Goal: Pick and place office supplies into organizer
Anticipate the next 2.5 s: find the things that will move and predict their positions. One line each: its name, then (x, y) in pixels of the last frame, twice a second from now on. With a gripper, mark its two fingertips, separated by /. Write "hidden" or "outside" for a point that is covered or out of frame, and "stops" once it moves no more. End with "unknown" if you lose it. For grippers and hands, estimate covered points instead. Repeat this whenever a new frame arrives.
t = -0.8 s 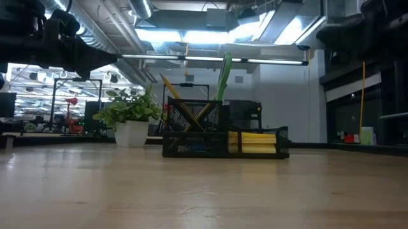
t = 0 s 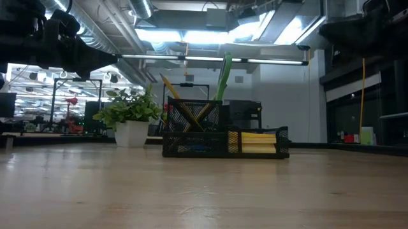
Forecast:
robot's right gripper: (320, 29)/(319, 31) (329, 37)/(327, 38) (328, 50)/(326, 51) stops

